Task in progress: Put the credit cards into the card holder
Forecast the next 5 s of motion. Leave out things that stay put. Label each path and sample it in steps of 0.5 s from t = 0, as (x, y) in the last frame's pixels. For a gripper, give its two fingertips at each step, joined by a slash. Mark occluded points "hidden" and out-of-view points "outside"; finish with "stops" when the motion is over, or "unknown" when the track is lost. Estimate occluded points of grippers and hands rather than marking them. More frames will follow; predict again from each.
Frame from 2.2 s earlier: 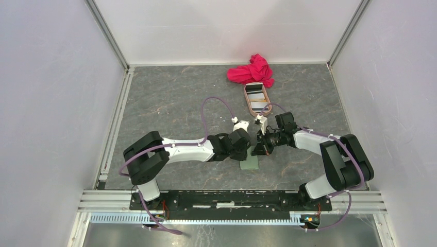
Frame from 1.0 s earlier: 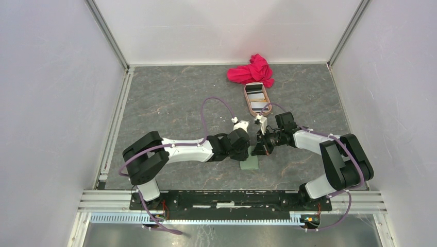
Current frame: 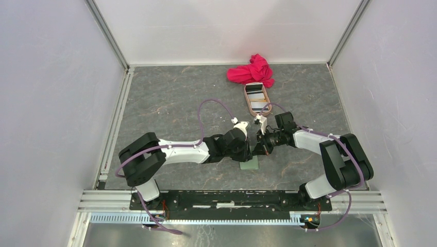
robot's left gripper: (249, 157)/(251, 157) (247, 149)/(251, 150) (242, 153)/(249, 155) (238, 155)/(242, 156) (240, 156)/(240, 156) (242, 157)/(242, 157) (244, 156)/(244, 156) (245, 157)/(245, 157) (246, 158)/(246, 158) (248, 157)/(250, 158) (249, 157)/(251, 157)

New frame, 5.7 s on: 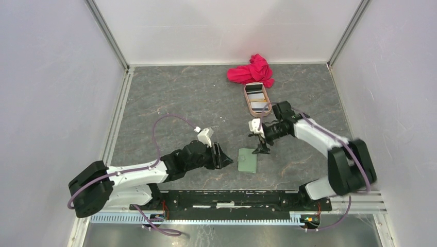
robot's left gripper: (224, 161)/(232, 161) (227, 164)/(234, 163) (227, 159)/(233, 159) (227, 158)/(235, 158) (225, 157)/(238, 156) (223, 158)/(236, 156) (225, 161)/(237, 159) (225, 161)/(237, 159) (227, 159)/(238, 157) (236, 160)/(243, 159) (248, 159)/(249, 159)
robot's right gripper: (252, 152)/(249, 136) (250, 152)/(250, 143) (254, 152)/(254, 152) (262, 154)/(267, 152) (266, 160)/(264, 144) (256, 155)/(254, 147) (252, 153)/(250, 149) stops

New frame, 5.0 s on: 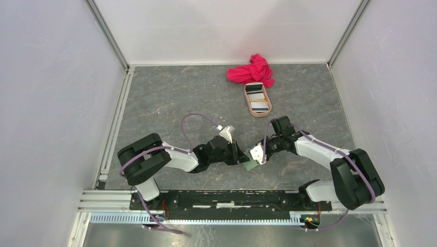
green card holder: (253, 157) (253, 157) (253, 158) (253, 159) (253, 159) (254, 160) (254, 160) (254, 161) (255, 163) (256, 166) (257, 168)
robot's left gripper: (248, 159)/(249, 159) (246, 159)/(247, 159) (246, 159)/(246, 159) (246, 159)/(246, 159) (246, 159)/(246, 159) (246, 159)/(246, 159) (246, 159)/(246, 159) (246, 158)/(247, 158) (246, 151)/(246, 151) (235, 145)/(238, 145) (222, 146)/(234, 147)
robot's right gripper: (250, 150)/(250, 150) (251, 151)/(251, 151) (253, 153)/(253, 153) (254, 155)/(254, 155) (254, 156)/(254, 156) (254, 157)/(254, 157) (253, 158)/(253, 158) (253, 158)/(253, 158) (255, 160)/(249, 155) (260, 168)/(253, 156) (256, 169)/(256, 169)

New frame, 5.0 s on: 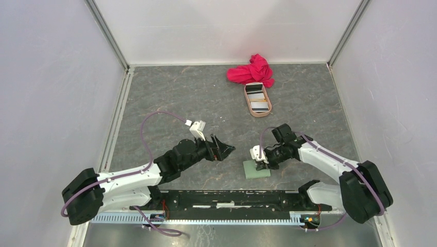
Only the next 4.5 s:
green card holder: (257, 168) (257, 167) (257, 167) (257, 167) (257, 167) (257, 167) (247, 155) (228, 136) (219, 132) (219, 132)
robot's left gripper: (222, 145)/(234, 147) (224, 148)/(235, 151) (226, 148)/(236, 152) (230, 153)/(241, 155) (234, 166)/(243, 166) (239, 164)/(245, 164) (246, 161)/(246, 161) (213, 127)/(213, 127) (198, 129)/(209, 123) (189, 109)/(203, 111)
robot's right gripper: (256, 169)/(256, 169) (256, 169)/(256, 169) (257, 164)/(257, 164) (271, 147)/(274, 134) (272, 144)/(279, 130) (273, 144)/(279, 131) (273, 144)/(279, 131) (273, 145)/(279, 131) (274, 144)/(281, 130) (292, 116)/(310, 104)

